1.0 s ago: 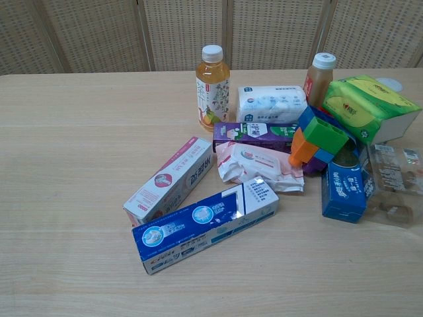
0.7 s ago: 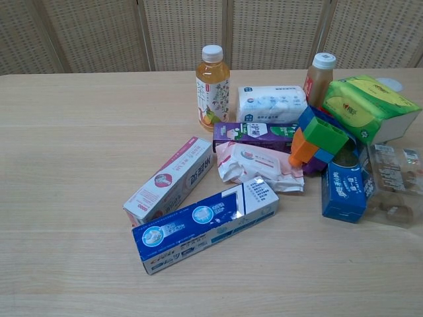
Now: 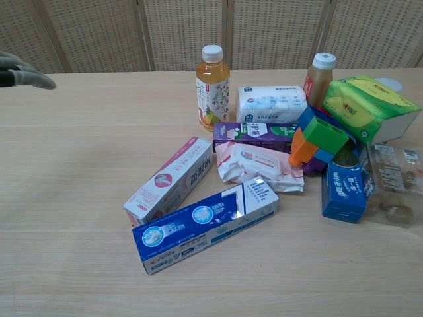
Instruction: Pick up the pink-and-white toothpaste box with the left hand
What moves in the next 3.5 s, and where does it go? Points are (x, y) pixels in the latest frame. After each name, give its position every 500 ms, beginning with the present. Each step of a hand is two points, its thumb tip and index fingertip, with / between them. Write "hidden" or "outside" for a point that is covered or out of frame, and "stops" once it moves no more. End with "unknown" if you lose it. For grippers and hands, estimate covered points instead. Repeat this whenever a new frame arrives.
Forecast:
pink-and-white toothpaste box: (170, 182) (170, 182) (170, 182) (172, 184) (157, 183) (118, 173) (85, 127) (72, 27)
five-fingered robot hand: (0, 137)/(54, 86) (75, 164)/(140, 112) (124, 179)/(190, 133) (139, 190)/(210, 154) (131, 191)/(188, 166) (101, 176)/(127, 156) (67, 129)/(82, 106) outside

